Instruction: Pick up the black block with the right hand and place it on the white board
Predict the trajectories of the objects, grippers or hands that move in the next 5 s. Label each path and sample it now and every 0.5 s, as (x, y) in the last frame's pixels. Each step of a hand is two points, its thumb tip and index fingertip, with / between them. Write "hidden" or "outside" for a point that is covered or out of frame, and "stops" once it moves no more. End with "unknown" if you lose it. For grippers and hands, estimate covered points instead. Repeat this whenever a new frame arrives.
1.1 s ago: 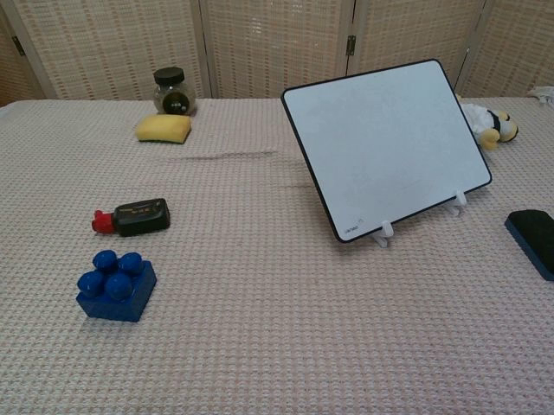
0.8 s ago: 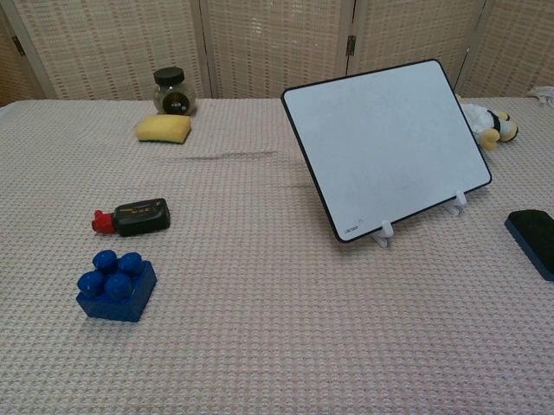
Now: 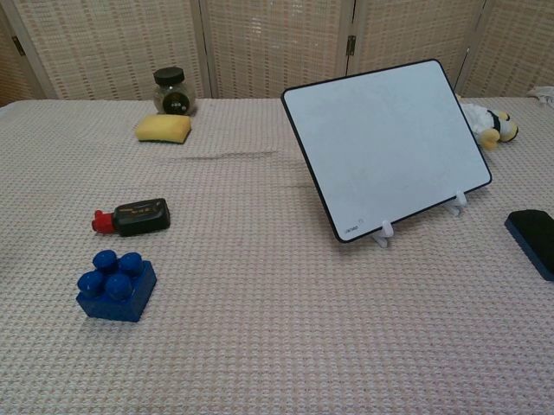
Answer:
black eraser block with blue base: (538, 244) (538, 244) (546, 237) (552, 227) (552, 227) (552, 227) (552, 228) (552, 231) (552, 208) (487, 128) (414, 114)
right robot hand: outside (532, 264)/(521, 226) (538, 267)/(527, 227) outside outside outside outside outside outside (474, 133)/(473, 90) (415, 133)/(411, 93)

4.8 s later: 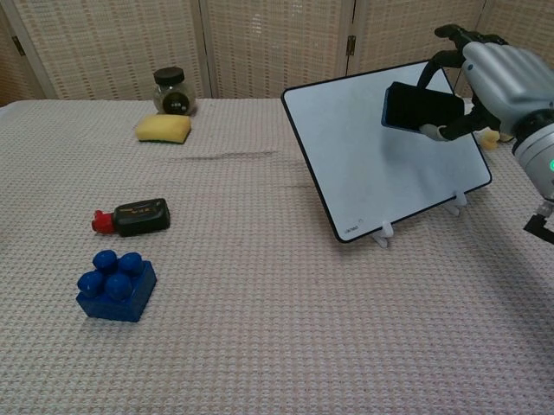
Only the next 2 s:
black eraser block with blue base: (423, 110) (401, 120) (396, 124) stops
right robot hand: (423, 130)/(420, 88) (402, 138)/(398, 100) (399, 142)/(395, 75) outside outside

